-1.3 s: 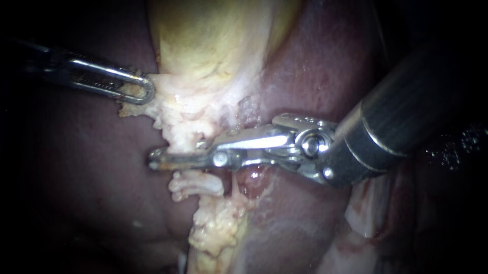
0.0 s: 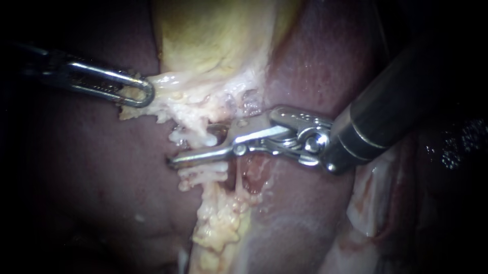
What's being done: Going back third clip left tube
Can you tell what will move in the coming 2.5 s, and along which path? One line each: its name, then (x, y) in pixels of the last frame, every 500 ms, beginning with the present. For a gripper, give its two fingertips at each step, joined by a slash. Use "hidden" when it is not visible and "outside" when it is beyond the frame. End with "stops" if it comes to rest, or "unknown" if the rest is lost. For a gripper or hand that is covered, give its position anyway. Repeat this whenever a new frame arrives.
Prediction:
white surgical clip: (193, 139) (198, 148) (196, 148) (195, 148) (198, 148) (211, 151)
left gripper: (153, 96)/(149, 100) (152, 96)/(148, 100) (151, 96)/(148, 100) (151, 96)/(147, 100) (156, 98)/(153, 102) (172, 106)/(168, 110)
right gripper: (179, 129)/(168, 163) (208, 132)/(191, 164) (234, 133)/(226, 175) (258, 136)/(258, 184) (276, 142)/(280, 189) (283, 135)/(287, 184)

